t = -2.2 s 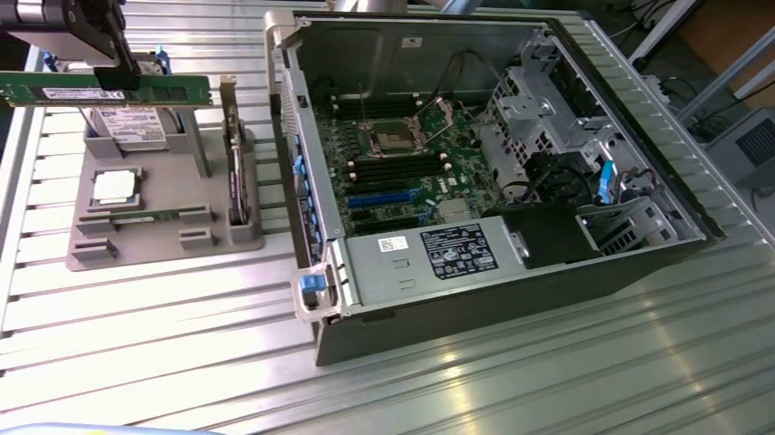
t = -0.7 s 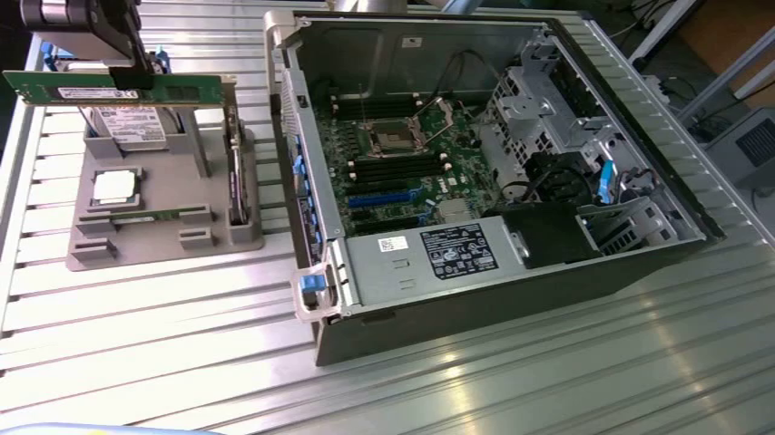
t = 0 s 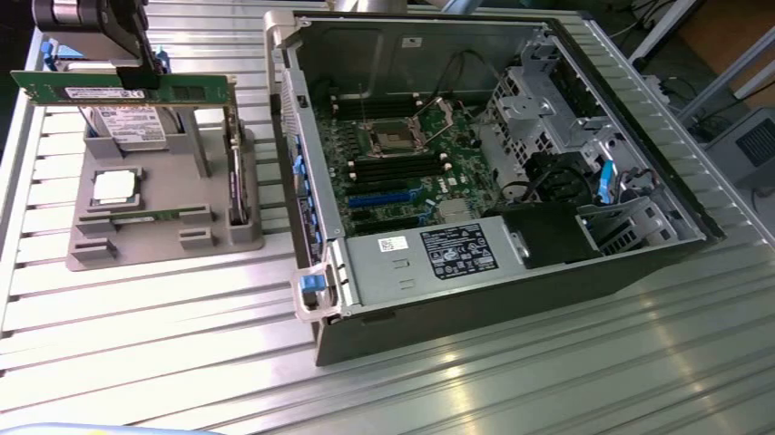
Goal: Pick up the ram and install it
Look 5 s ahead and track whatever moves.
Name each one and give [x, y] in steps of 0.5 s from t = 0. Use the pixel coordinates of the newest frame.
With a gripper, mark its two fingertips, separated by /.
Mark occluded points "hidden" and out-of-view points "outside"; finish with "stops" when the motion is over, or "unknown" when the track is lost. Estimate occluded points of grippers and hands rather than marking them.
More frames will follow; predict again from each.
green RAM stick: [122, 89] [127, 89] [131, 89] [134, 89] [137, 89] [139, 88] [144, 88] [149, 88] [155, 88] [161, 88] [166, 88]
gripper: [115, 134]/[114, 136] [118, 134]/[117, 136] [120, 134]/[119, 136] [123, 135]/[122, 136] [125, 135]/[124, 136] [127, 135]/[126, 136] [129, 135]/[128, 136] [132, 135]/[131, 136] [138, 135]/[137, 136] [143, 135]/[142, 136] [147, 135]/[146, 137]

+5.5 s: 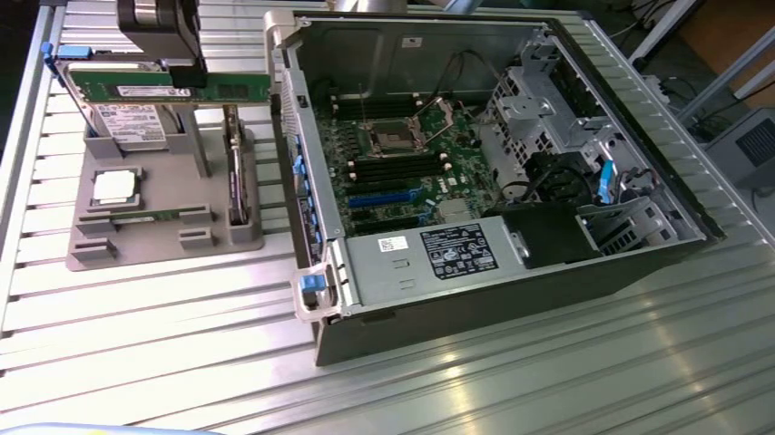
green RAM stick: [172, 88] [175, 88] [179, 87] [183, 87] [186, 87] [190, 87] [194, 87] [200, 86] [207, 86] [216, 86] [225, 85]
gripper: [151, 135]/[150, 137] [154, 135]/[153, 137] [157, 136]/[156, 137] [160, 136]/[159, 137] [162, 136]/[161, 137] [165, 136]/[164, 137] [168, 136]/[167, 137] [173, 136]/[172, 137] [178, 136]/[177, 137] [188, 136]/[187, 138] [193, 136]/[192, 138]

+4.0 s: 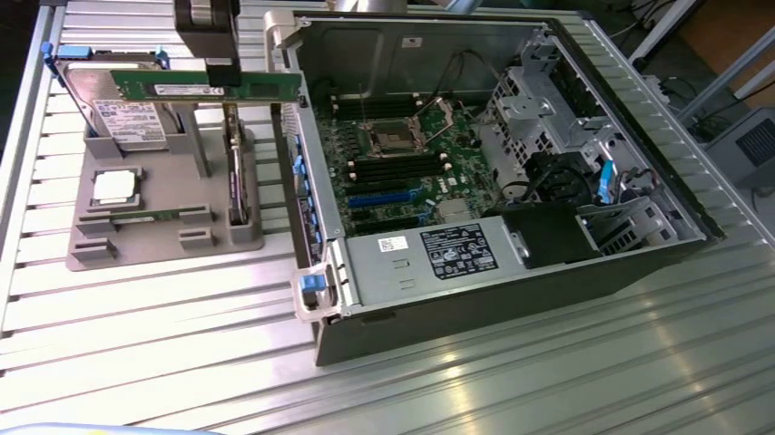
green RAM stick: [207, 86] [216, 86] [225, 85] [234, 85] [240, 85] [245, 85] [251, 83] [257, 83] [264, 83] [271, 83] [277, 82]
gripper: [178, 136]/[177, 137] [188, 136]/[187, 138] [193, 136]/[192, 138] [201, 137]/[200, 138] [206, 137]/[205, 138] [210, 137]/[209, 138] [214, 137]/[213, 138] [220, 137]/[219, 138] [225, 137]/[224, 139] [232, 137]/[232, 139] [237, 137]/[236, 139]

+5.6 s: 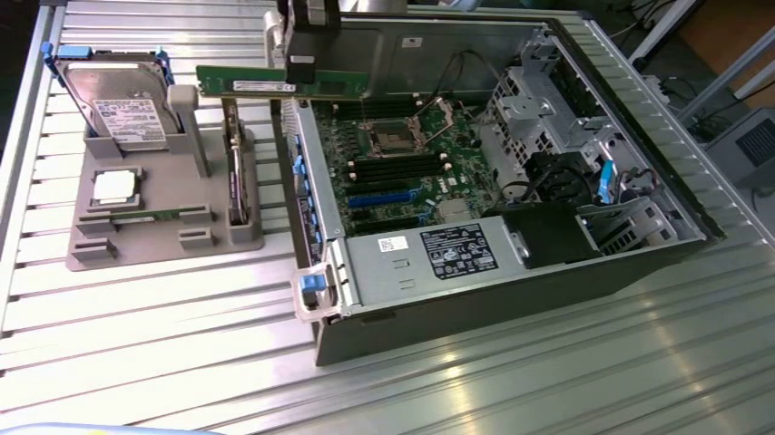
green RAM stick: [282, 82] [286, 82] [291, 82] [296, 82] [302, 82] [306, 82] [311, 81] [315, 81] [319, 81] [323, 81] [327, 81]
gripper: [242, 138]/[242, 139] [247, 138]/[247, 139] [251, 138]/[251, 139] [257, 138]/[256, 139] [261, 138]/[261, 139] [265, 138]/[265, 140] [270, 138]/[269, 140] [273, 138]/[273, 140] [276, 138]/[276, 140] [281, 139]/[281, 140] [285, 139]/[285, 140]

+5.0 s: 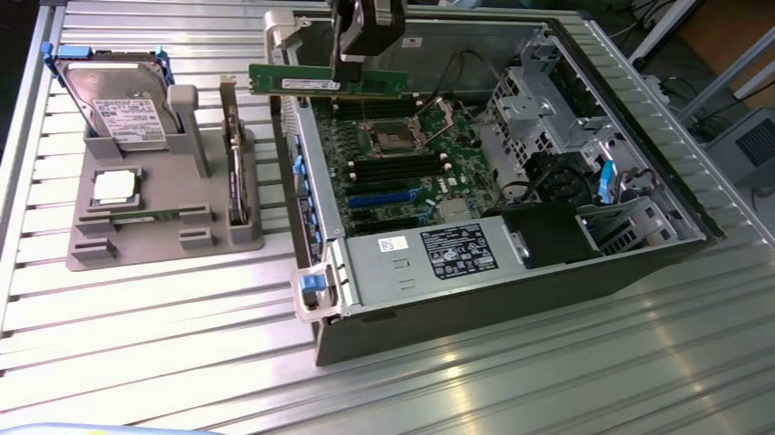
green RAM stick: [327, 81] [332, 81] [337, 81] [340, 81] [344, 81] [348, 80] [356, 80] [370, 80] [385, 80] [399, 80] [422, 80]
gripper: [285, 139]/[285, 140] [290, 139]/[289, 140] [294, 139]/[293, 140] [297, 139]/[296, 140] [300, 139]/[299, 140] [304, 139]/[303, 141] [310, 139]/[310, 141] [315, 139]/[315, 141] [327, 140]/[327, 141] [356, 142]/[356, 143] [378, 143]/[378, 145]

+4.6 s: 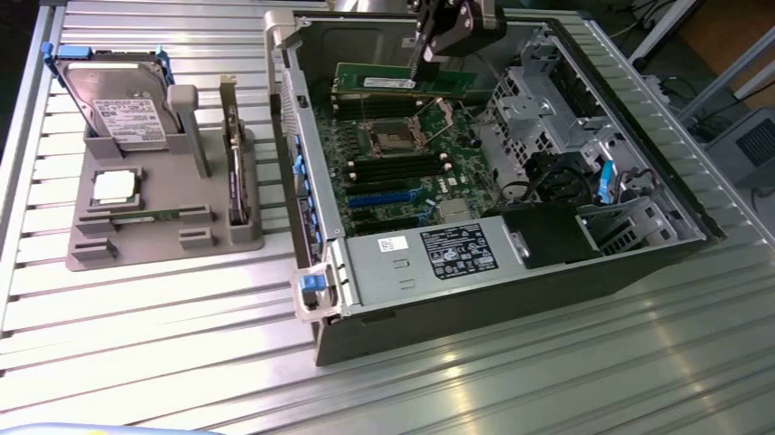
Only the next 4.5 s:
green RAM stick: [402, 80] [427, 80] [436, 76] [445, 74] [454, 73] [461, 72] [467, 71] [468, 66] [467, 57] [467, 50]
gripper: [359, 142]/[358, 143] [384, 143]/[384, 145] [396, 142]/[396, 143] [406, 139]/[406, 140] [419, 139]/[420, 140] [427, 138]/[427, 140] [436, 138]/[436, 140] [440, 135]/[440, 136] [440, 126]/[440, 127] [446, 120]/[446, 121]

